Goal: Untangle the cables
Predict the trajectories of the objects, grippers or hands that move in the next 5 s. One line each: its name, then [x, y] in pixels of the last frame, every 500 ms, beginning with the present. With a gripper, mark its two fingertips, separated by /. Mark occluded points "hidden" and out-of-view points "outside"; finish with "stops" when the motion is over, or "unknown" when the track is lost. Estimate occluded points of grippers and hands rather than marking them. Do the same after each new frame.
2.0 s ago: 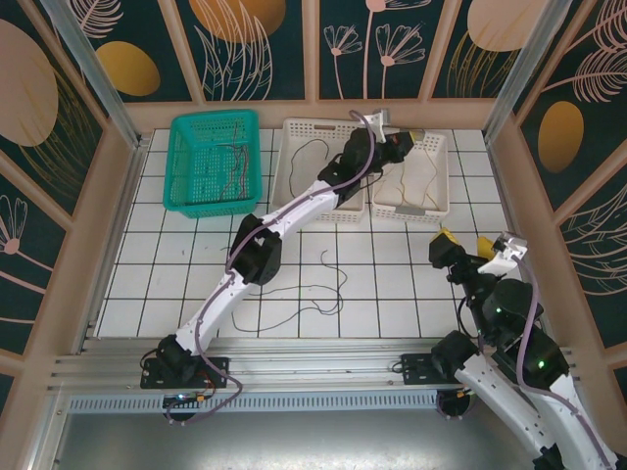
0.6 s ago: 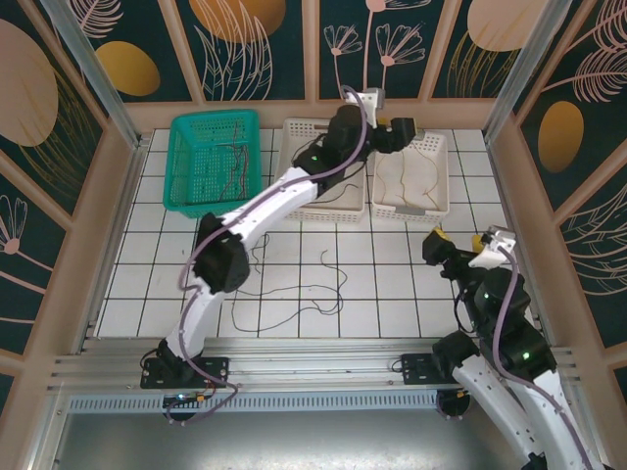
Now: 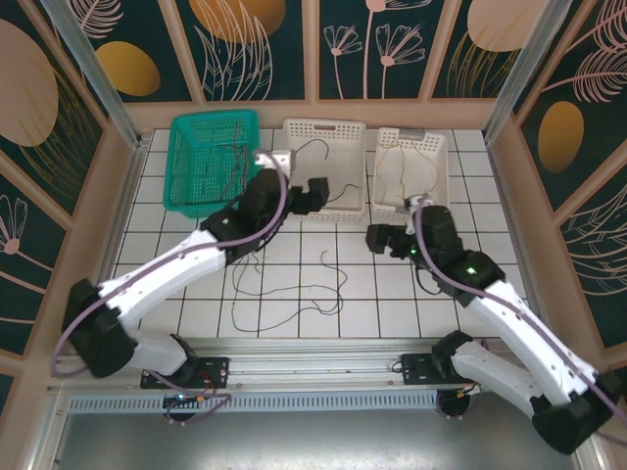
thin black cable: [293, 305] [293, 305] [293, 305] [293, 305] [293, 304] [296, 284] [303, 241] [308, 191] [329, 170] [308, 151] [291, 194]
thin black cable: [278, 282] [278, 282] [278, 282] [278, 282] [278, 282] [278, 282] [279, 282] [291, 277] [297, 275] stops
robot's left gripper: [285, 178]/[322, 179] [232, 232]/[268, 228] [220, 251]/[255, 244] [218, 250]/[252, 243] [218, 253]/[252, 245] [218, 253]/[252, 246] [225, 258]/[258, 250] [237, 264]/[268, 257] [246, 270]/[276, 264] [277, 262]/[300, 261] [297, 226]/[319, 234]
robot's right gripper: [373, 230]/[408, 230] [338, 271]/[368, 270] [332, 278]/[353, 277] [342, 278]/[351, 277] [342, 277]/[347, 277] [326, 262]/[326, 262] [318, 192]/[318, 192] [308, 105]/[308, 105] [315, 81]/[315, 81] [316, 71]/[316, 71] [285, 111]/[285, 111]

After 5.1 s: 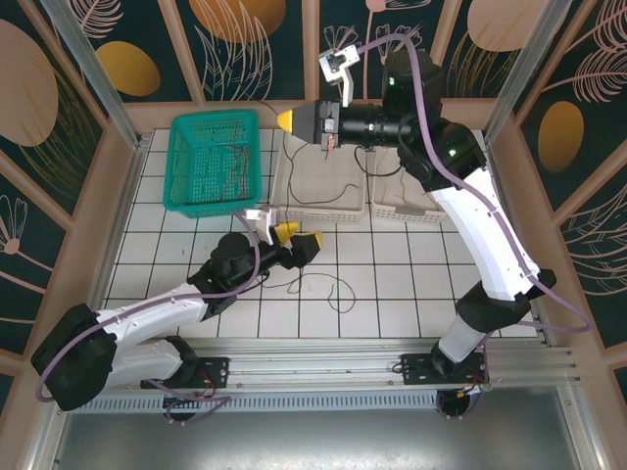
thin black cable: [289, 201] [292, 201] [292, 198] [317, 211] [328, 184] [316, 132] [325, 154] [334, 171] [341, 173] stops
robot's left gripper: [299, 225]/[320, 233] [308, 227]/[316, 232] [308, 231]/[308, 231] [308, 221]/[308, 221] [322, 155]/[322, 156] [321, 88]/[321, 88] [324, 123]/[325, 123] [325, 148]/[326, 148] [304, 148]/[331, 147] [272, 179]/[300, 173] [254, 246]/[281, 239]
robot's right gripper: [282, 120]/[282, 120] [288, 123]/[288, 123] [304, 126]/[304, 126] [353, 171]/[353, 171] [372, 194]/[390, 199] [385, 226]/[404, 229] [393, 236]/[413, 238] [391, 240]/[411, 241] [377, 248]/[397, 251] [350, 265]/[374, 263] [334, 284]/[359, 279]

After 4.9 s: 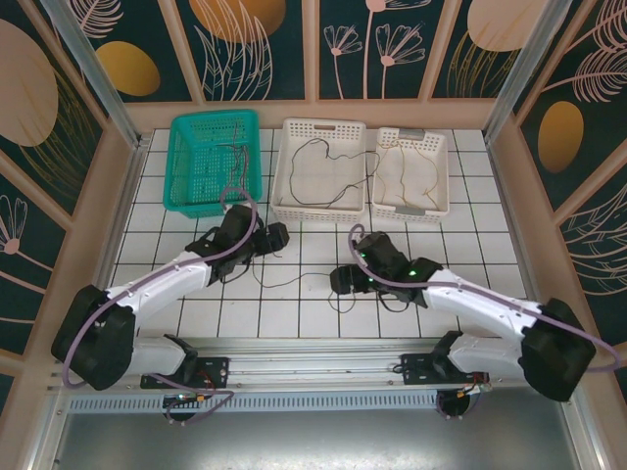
thin black cable: [297, 275] [297, 275] [297, 275] [289, 251] [289, 190] [311, 146] [333, 129] [321, 164] [329, 177] stops
robot's left gripper: [254, 240]/[282, 232] [245, 243]/[273, 235] [233, 241]/[263, 232] [217, 227]/[251, 218] [212, 229]/[247, 221] stops
robot's right gripper: [335, 280]/[361, 275] [340, 292]/[359, 289] [351, 293]/[351, 293] [325, 246]/[325, 246] [298, 131]/[298, 131] [334, 41]/[334, 41] [338, 41]/[338, 41] [332, 116]/[332, 116] [341, 138]/[362, 143] [364, 160]/[381, 163] [366, 159]/[381, 163]

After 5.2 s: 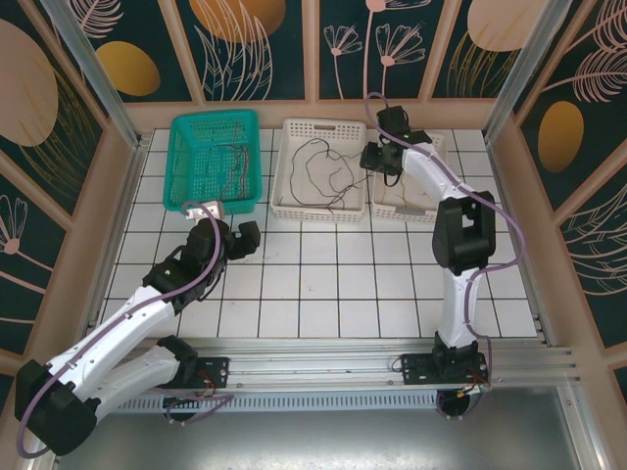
robot's left gripper: [215, 233]/[250, 226] [215, 233]/[250, 226] [215, 233]/[250, 226] [215, 233]/[250, 226] [215, 233]/[250, 226] [211, 233]/[247, 225] [192, 224]/[230, 214] [164, 227]/[201, 215] [156, 234]/[191, 221] [159, 223]/[194, 212] [159, 220]/[194, 210]
robot's right gripper: [367, 163]/[381, 166] [370, 169]/[377, 171] [372, 167]/[372, 167] [324, 165]/[324, 165] [313, 172]/[336, 172] [331, 157]/[358, 157] [406, 193]/[440, 202] [438, 215]/[471, 228] [451, 215]/[482, 231] [434, 210]/[467, 220] [432, 209]/[465, 218]

